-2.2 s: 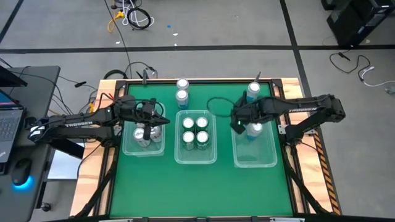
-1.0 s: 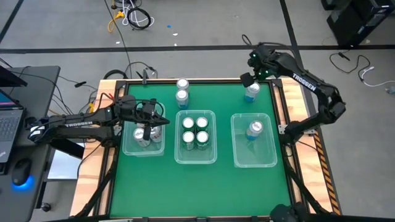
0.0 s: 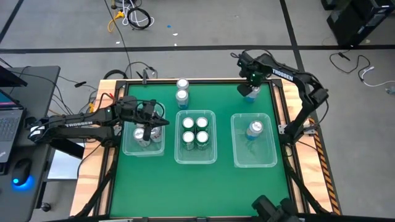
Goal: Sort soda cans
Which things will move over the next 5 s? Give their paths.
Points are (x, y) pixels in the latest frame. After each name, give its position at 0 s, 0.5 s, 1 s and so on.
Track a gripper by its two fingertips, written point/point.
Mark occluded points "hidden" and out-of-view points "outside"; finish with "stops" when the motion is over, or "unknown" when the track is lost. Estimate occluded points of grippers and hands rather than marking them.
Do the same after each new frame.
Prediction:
blue and silver soda can: (252, 94) (257, 98) (243, 122) (248, 147) (259, 145) hidden hidden hidden hidden (262, 143) (262, 144)
clear plastic bin: (254, 140) (254, 140) (254, 140) (254, 140) (254, 140) (259, 142) (263, 143) stops
robot's right gripper: (247, 92)/(255, 86) (252, 96)/(261, 89) (241, 116)/(248, 108) (248, 144)/(255, 136) (254, 149)/(262, 140) (259, 144)/(266, 135) (261, 144)/(269, 135) (257, 145)/(266, 136) (255, 148)/(265, 139) (255, 147)/(266, 136) (249, 149)/(250, 148)

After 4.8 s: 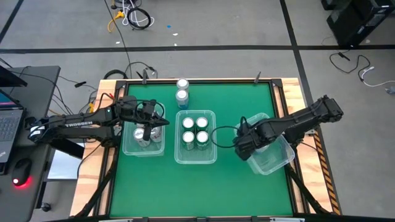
robot's left gripper: (169, 123)/(169, 123) (169, 123)/(169, 123) (169, 123)/(169, 123) (170, 116)/(170, 116) (176, 102)/(176, 102) (178, 91)/(181, 96) (177, 90)/(183, 98) (176, 90)/(182, 98) (177, 89)/(183, 97) (175, 89)/(181, 97) (173, 89)/(179, 97)
robot's right gripper: (249, 147)/(253, 143) (256, 150)/(256, 150) (259, 146)/(259, 146) (256, 141)/(256, 141) (230, 125)/(230, 125) (219, 115)/(219, 115) stops

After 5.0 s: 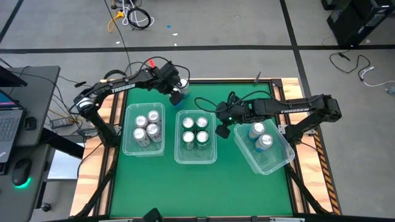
robot's left gripper: (173, 89)/(179, 97) (173, 89)/(179, 97) (173, 91)/(179, 99) (174, 92)/(178, 99) (174, 91)/(178, 98) (170, 91)/(175, 99) (170, 91)/(175, 100) (171, 89)/(175, 98) (170, 93)/(171, 95) (175, 93)/(175, 93) (181, 93)/(181, 93)
robot's right gripper: (218, 116)/(218, 116) (218, 117)/(218, 117) (218, 118)/(218, 117) (218, 118)/(218, 117) (218, 119)/(219, 117) (218, 120)/(219, 117) (218, 121)/(220, 117) (217, 121)/(219, 116) (204, 112)/(207, 106) (200, 109)/(202, 102) (200, 104)/(203, 97)

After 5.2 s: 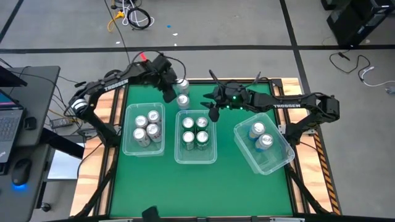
blue and silver soda can: (183, 103) (185, 103) (187, 103) (189, 104) (192, 102) (193, 102) stops
robot's left gripper: (175, 90)/(175, 90) (173, 100)/(173, 100) (175, 101)/(175, 101) (182, 102)/(182, 102) (189, 100)/(189, 100) (186, 102)/(186, 102) (188, 103)/(188, 103) (188, 104)/(188, 104) (188, 104)/(188, 104) (189, 104)/(189, 104) (190, 101)/(190, 101)
robot's right gripper: (200, 103)/(203, 96) (202, 104)/(204, 99) (196, 108)/(197, 104) (198, 103)/(201, 97) (196, 105)/(200, 96) (196, 103)/(200, 95) (194, 102)/(198, 94) stops

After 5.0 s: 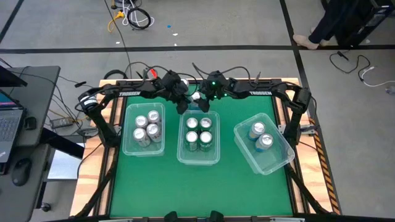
blue and silver soda can: (195, 102) (196, 102) (195, 102) (195, 102) (197, 99) (201, 91) (220, 86) (239, 109) (250, 123) (246, 132) (243, 138)
robot's left gripper: (190, 101)/(190, 101) (191, 100)/(191, 100) (187, 91)/(187, 91) (187, 88)/(187, 88) (187, 87)/(187, 87) (187, 82)/(187, 82) stops
robot's right gripper: (193, 103)/(196, 94) (194, 103)/(197, 95) (194, 104)/(197, 96) (194, 106)/(197, 97) (194, 104)/(197, 96) (200, 90)/(203, 83) (218, 85)/(223, 78) (239, 108)/(244, 100) (250, 121)/(255, 114) (243, 132)/(249, 125) (238, 138)/(245, 131)

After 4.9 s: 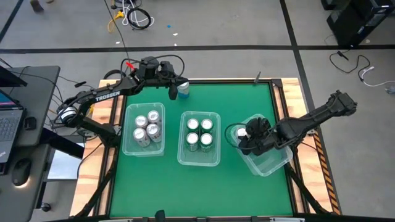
blue and silver soda can: (183, 88) (183, 88) (183, 88) (183, 88) (183, 88) (185, 88) (188, 89) (191, 89) (193, 90) (196, 91) (197, 92)
robot's left gripper: (188, 80)/(188, 80) (188, 80)/(188, 80) (188, 80)/(188, 80) (180, 74)/(180, 74) (169, 75)/(169, 75) (174, 84)/(174, 85) (182, 89)/(182, 89) (181, 84)/(181, 84) (189, 88)/(189, 88) stops
robot's right gripper: (239, 137)/(245, 130) (237, 140)/(244, 133) (239, 138)/(247, 128) (215, 108)/(219, 100) (200, 96)/(205, 87) (202, 95)/(206, 87) (205, 96)/(209, 88) (206, 96)/(210, 88) (210, 96)/(214, 88) (203, 95)/(208, 88) (196, 91)/(203, 83)

